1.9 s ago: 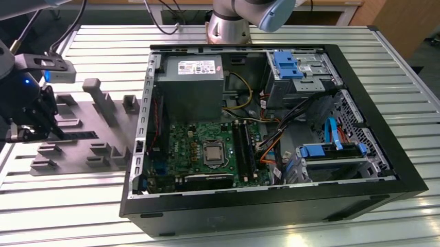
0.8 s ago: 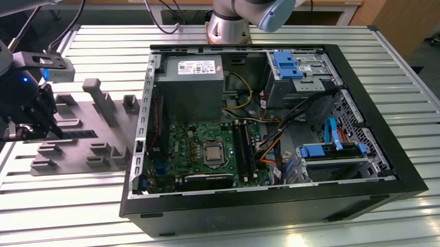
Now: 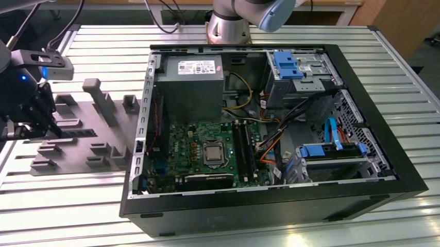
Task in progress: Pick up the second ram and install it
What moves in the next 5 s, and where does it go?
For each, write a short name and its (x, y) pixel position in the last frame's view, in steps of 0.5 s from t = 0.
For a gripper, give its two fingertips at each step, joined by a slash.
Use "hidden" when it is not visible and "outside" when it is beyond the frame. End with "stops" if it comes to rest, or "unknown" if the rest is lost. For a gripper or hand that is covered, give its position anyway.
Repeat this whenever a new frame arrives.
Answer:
gripper: (60, 144)/(59, 146) (59, 143)/(59, 145) (59, 143)/(58, 145) (58, 142)/(57, 144) (57, 141)/(56, 143) (56, 141)/(56, 143) (56, 140)/(55, 142) stops

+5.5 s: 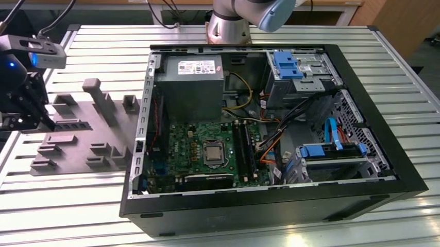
RAM stick: (55, 128) (54, 127) (54, 126) (53, 126) (53, 125) (52, 124) (51, 123) (49, 122) (47, 120) (46, 118) (44, 116)
gripper: (53, 138)/(52, 140) (52, 137)/(52, 139) (52, 137)/(51, 139) (51, 136)/(50, 138) (50, 136)/(50, 137) (50, 135)/(49, 137) (49, 134)/(48, 136) (47, 133)/(46, 135) (45, 131)/(44, 133) (43, 129)/(42, 131) (41, 128)/(40, 130)

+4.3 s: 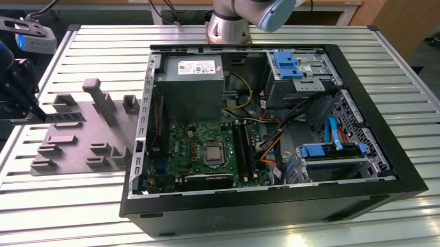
RAM stick: (47, 119) (45, 117) (43, 115) (41, 113) (40, 111) (38, 109) (36, 107) (34, 106) (32, 104) (30, 101) (26, 97)
gripper: (44, 130)/(43, 132) (42, 128)/(41, 130) (40, 127)/(40, 129) (39, 125)/(38, 127) (36, 124)/(36, 125) (34, 122)/(33, 124) (32, 120)/(32, 122) (30, 118)/(29, 120) (28, 117)/(27, 118) (26, 114)/(25, 116) (23, 112)/(22, 114)

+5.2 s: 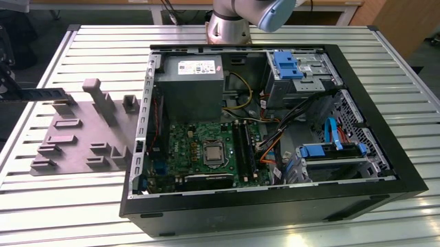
RAM stick: (25, 95) (20, 89) (14, 83) (10, 77) (9, 76) (9, 76) (11, 76) (12, 75) (14, 75) stops
gripper: (21, 110)/(20, 112) (15, 105)/(14, 107) (8, 99)/(7, 101) (1, 93)/outside outside outside (2, 91)/(1, 94) (4, 91)/(3, 93) (6, 91)/(5, 93) stops

